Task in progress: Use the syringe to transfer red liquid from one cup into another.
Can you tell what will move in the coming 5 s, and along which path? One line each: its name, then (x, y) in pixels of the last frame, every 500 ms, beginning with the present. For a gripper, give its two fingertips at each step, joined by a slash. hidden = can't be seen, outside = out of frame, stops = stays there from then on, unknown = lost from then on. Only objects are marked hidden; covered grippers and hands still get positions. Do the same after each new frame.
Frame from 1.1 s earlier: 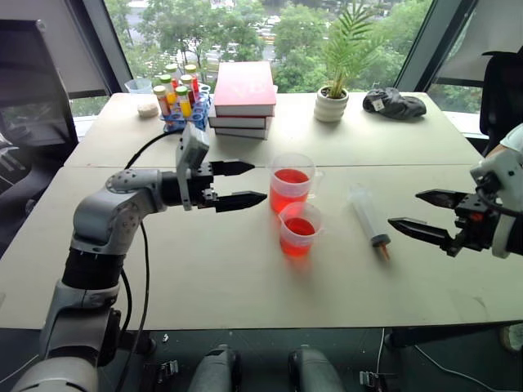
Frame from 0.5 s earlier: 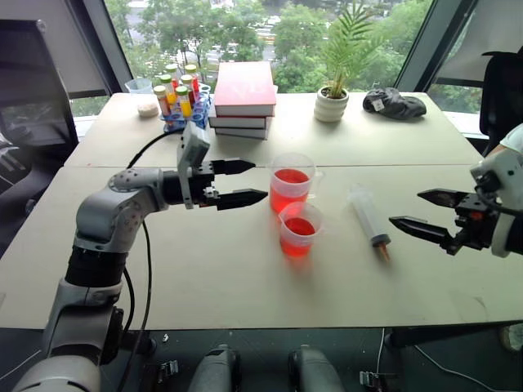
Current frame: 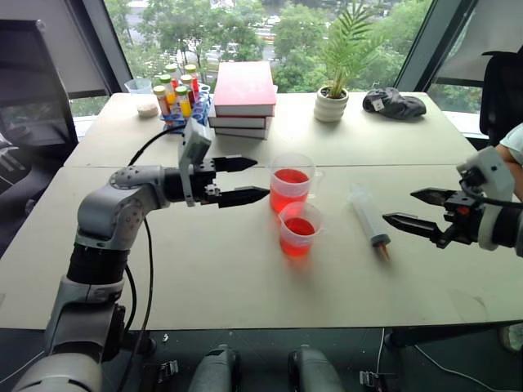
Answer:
clear plastic syringe: (369, 218) (367, 218) (366, 216) (355, 184) (308, 77) (300, 108) (292, 140) (288, 158) (286, 154) (285, 149) (289, 146)
left gripper: (270, 191)/(258, 163) (271, 194)/(258, 165) (271, 195)/(256, 166) (264, 185)/(250, 157) (257, 168)/(243, 142) (273, 150)/(260, 132) (288, 132)/(278, 121) (297, 119)/(288, 114) (296, 111)/(286, 105) (294, 103)/(285, 97) (289, 104)/(279, 95)
right gripper: (382, 216)/(410, 194) (358, 214)/(377, 200) (338, 212)/(348, 206) (335, 177)/(349, 170) (291, 59)/(319, 51) (284, 94)/(310, 86) (277, 129)/(300, 120) (273, 149)/(295, 141) (271, 147)/(293, 139) (270, 145)/(292, 137) (274, 144)/(296, 135)

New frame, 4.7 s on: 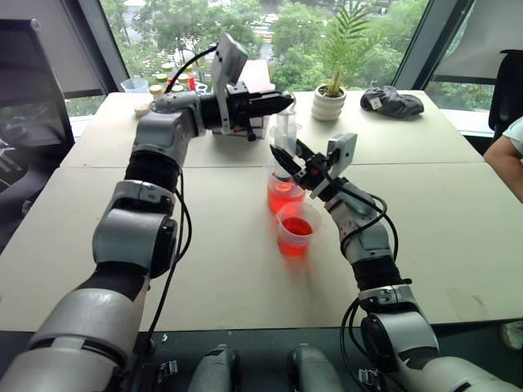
clear plastic syringe: (284, 147) (293, 145) (301, 143) (304, 159) (302, 167) (300, 174) (302, 170) (306, 159) (311, 148) (344, 165) (373, 219)
left gripper: (294, 100)/(284, 95) (286, 107)/(275, 94) (278, 114)/(266, 94) (275, 125)/(264, 100) (292, 124)/(281, 107) (309, 123)/(299, 114) (305, 128)/(295, 118) (293, 133)/(282, 118) (281, 139)/(269, 118) (271, 162)/(258, 140) (274, 183)/(262, 158)
right gripper: (270, 145)/(292, 136) (276, 144)/(300, 134) (283, 143)/(307, 132) (285, 159)/(310, 147) (284, 167)/(307, 154) (282, 175)/(305, 162) (284, 169)/(308, 155) (287, 155)/(313, 142) (290, 142)/(318, 129) (326, 153)/(347, 145) (357, 210)/(365, 205)

